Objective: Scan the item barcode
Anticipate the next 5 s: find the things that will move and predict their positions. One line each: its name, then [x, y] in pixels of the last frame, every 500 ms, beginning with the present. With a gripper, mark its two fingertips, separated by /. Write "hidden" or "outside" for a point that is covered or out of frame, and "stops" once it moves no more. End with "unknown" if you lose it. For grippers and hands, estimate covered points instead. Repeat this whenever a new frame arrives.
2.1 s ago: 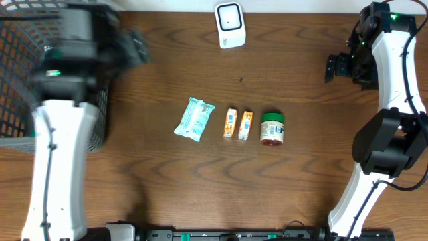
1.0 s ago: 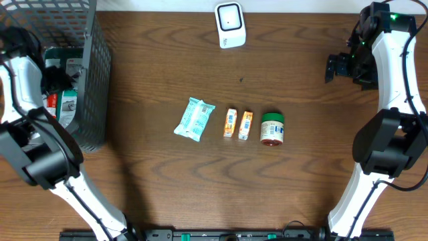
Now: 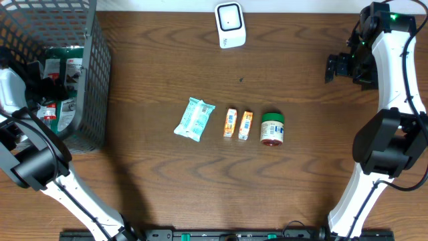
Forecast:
grey plastic basket: [47, 74] [47, 74] [47, 74] [47, 74] [50, 74] [55, 73] stops
red stick sachet: [51, 96] [55, 96] [63, 93] [66, 92] [73, 86] [80, 85] [58, 63] [37, 37] [55, 33] [171, 72] [205, 104]
large green and white package: [60, 92] [63, 91] [72, 88] [75, 87] [79, 86] [85, 85] [85, 91] [82, 99] stops
robot's left gripper: [38, 107]/[67, 97] [48, 107]/[68, 100] [63, 101]/[81, 92] [64, 98]/[85, 88] [79, 92]/[95, 84] [92, 90]/[93, 90] [71, 76]/[72, 75] [18, 32]/[21, 32] [74, 43]/[76, 42] [183, 79]/[185, 79] [204, 117]/[207, 117]

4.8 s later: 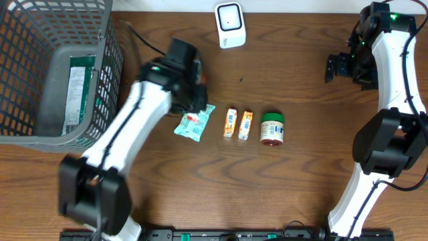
red stick sachet: [198, 96] [213, 113] [221, 123] stops
large green and white package: [82, 99] [82, 99] [82, 99] [82, 99] [82, 99] [83, 98] [83, 96] [80, 87] [33, 44] [135, 79] [151, 96]
robot's left gripper: [198, 107]/[200, 107] [197, 117]/[216, 116] [180, 81]/[204, 78] [20, 52]/[54, 33] [36, 95]/[62, 77] [61, 108]/[84, 91] [87, 96]/[94, 91] [86, 82]/[86, 82] [18, 35]/[19, 35] [134, 78]/[136, 78] [158, 103]/[159, 102]

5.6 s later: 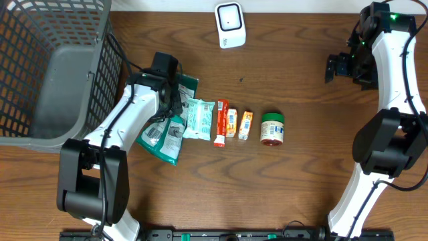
grey plastic basket: [56, 74] [56, 74] [56, 74] [52, 73] [45, 71] [45, 71] [45, 71] [42, 70] [40, 69] stops
robot's left gripper: [166, 111]/[167, 111] [158, 114]/[168, 112] [141, 81]/[155, 78] [113, 85]/[121, 84] [104, 79]/[112, 76] [106, 48]/[114, 46] [100, 36]/[108, 34] [94, 30]/[102, 28] [87, 25]/[95, 23] [124, 39]/[142, 37] [130, 73]/[161, 70]

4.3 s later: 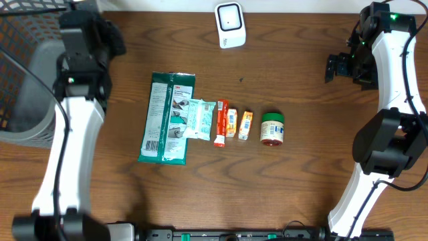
robot's left gripper: [101, 26]/[112, 24] [130, 62]/[160, 59] [130, 79]/[160, 75] stops
robot's right gripper: [328, 81]/[361, 88] [328, 81]/[361, 88] [328, 81]/[361, 88] [328, 80]/[361, 88] [325, 62]/[356, 71] [325, 62]/[326, 63] [323, 63]/[356, 76] [276, 95]/[310, 102] [263, 112]/[294, 117] [262, 116]/[291, 121] [264, 120]/[287, 124]

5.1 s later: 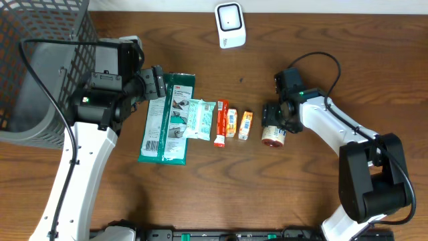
jar with green lid: [275, 131] [283, 121] [288, 112] hidden hidden hidden [278, 108] [278, 108] [278, 108] [277, 108] [273, 106]
robot's right gripper: [265, 120]/[286, 124] [270, 113]/[289, 116] [283, 91]/[303, 95] [271, 83]/[291, 84] [267, 86]/[295, 87] [265, 92]/[298, 90] [284, 86]/[318, 94] [272, 111]/[301, 124] [280, 131]/[280, 131] [290, 118]/[290, 118] [288, 104]/[290, 104]

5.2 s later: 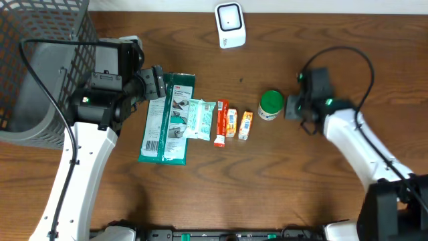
jar with green lid: [270, 105] [270, 105] [270, 105] [270, 105] [270, 105] [275, 106] [286, 108] stops
robot's right gripper: [288, 104]/[303, 106] [291, 66]/[326, 78] [267, 88]/[291, 108] [263, 89]/[280, 111] [264, 95]/[278, 113] [265, 100]/[281, 110] [276, 107]/[296, 107] [276, 107]/[296, 106] [273, 113]/[304, 112] [272, 98]/[304, 101] [272, 108]/[299, 110]

